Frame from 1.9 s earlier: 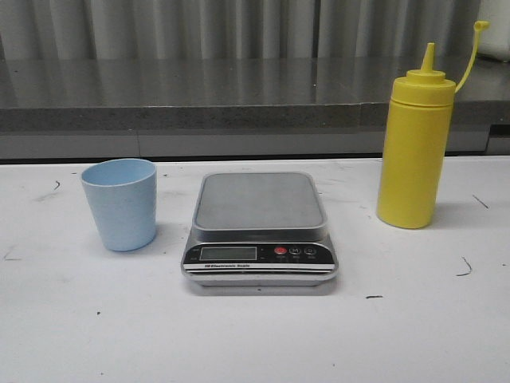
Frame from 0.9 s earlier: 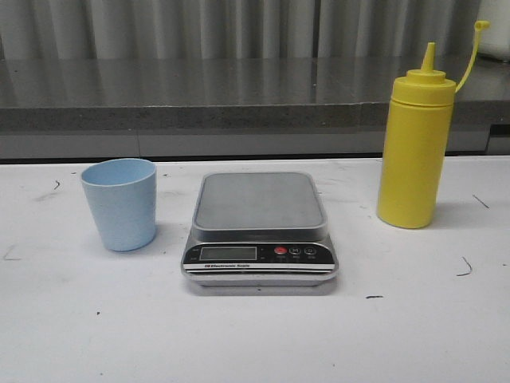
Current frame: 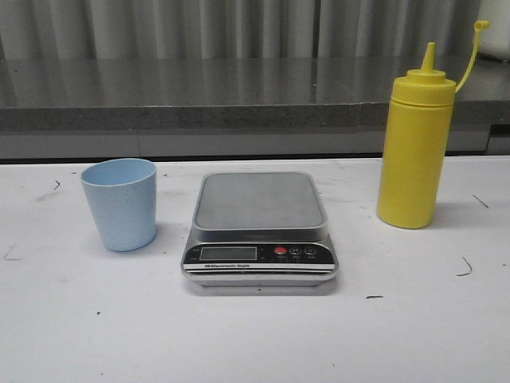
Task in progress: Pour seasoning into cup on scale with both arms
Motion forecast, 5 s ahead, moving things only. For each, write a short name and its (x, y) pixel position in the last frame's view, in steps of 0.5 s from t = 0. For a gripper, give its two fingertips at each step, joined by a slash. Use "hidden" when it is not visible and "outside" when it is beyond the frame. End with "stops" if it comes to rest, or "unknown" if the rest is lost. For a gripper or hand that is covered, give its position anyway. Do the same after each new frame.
light blue plastic cup: (120, 203) (120, 203) (120, 203) (120, 203) (120, 203) (146, 171) (233, 140) (259, 155) (256, 155) (255, 157) (255, 161)
robot's left gripper: outside outside outside (27, 138)/(76, 138) (83, 196)/(120, 197) (115, 191)/(117, 191) (230, 106)/(232, 106) (238, 147)/(240, 148) (235, 147)/(237, 147) (233, 149)/(235, 150) (226, 150)/(249, 152)

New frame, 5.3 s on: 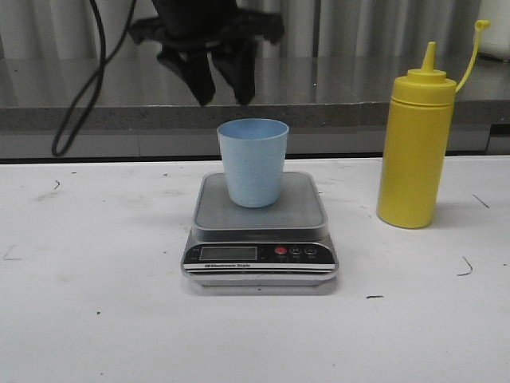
yellow squeeze bottle: (415, 146) (415, 146) (415, 146) (415, 146) (415, 146) (415, 146) (415, 146) (415, 146) (410, 141) (408, 76) (398, 56)
robot's left gripper: (220, 113)/(249, 116) outside outside outside stops
robot's right gripper: outside outside outside outside (508, 104)/outside (432, 153)/(491, 149) (387, 159)/(440, 152) (365, 151)/(413, 150) (362, 151)/(400, 150) (365, 101)/(400, 82) (378, 76)/(383, 35)

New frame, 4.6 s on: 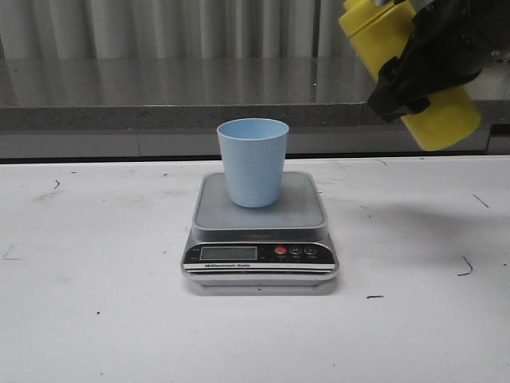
yellow squeeze bottle: (407, 63) (396, 54) (380, 41) (360, 30) (370, 41) (439, 70) (433, 73) (408, 102) (411, 132) (424, 143) (429, 145)
robot's right gripper: (371, 97)/(402, 73) (371, 75)/(371, 34) (376, 71)/(366, 31) (355, 28)/outside (356, 65)/(357, 22) (417, 111)/(446, 84) (389, 91)/(428, 72) (354, 123)/(391, 112) (366, 149)/(403, 142) (363, 153)/(410, 145) (391, 158)/(444, 150)

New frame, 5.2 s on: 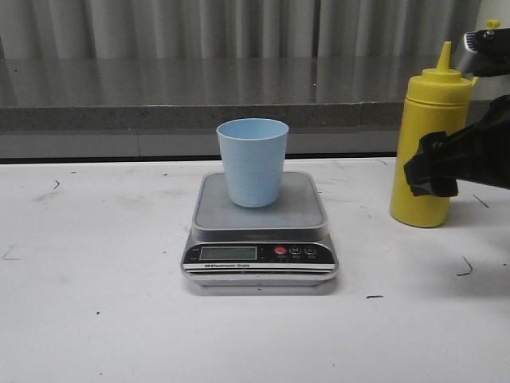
robot's right gripper: (405, 165)/(460, 157) (469, 150)/outside outside outside stops

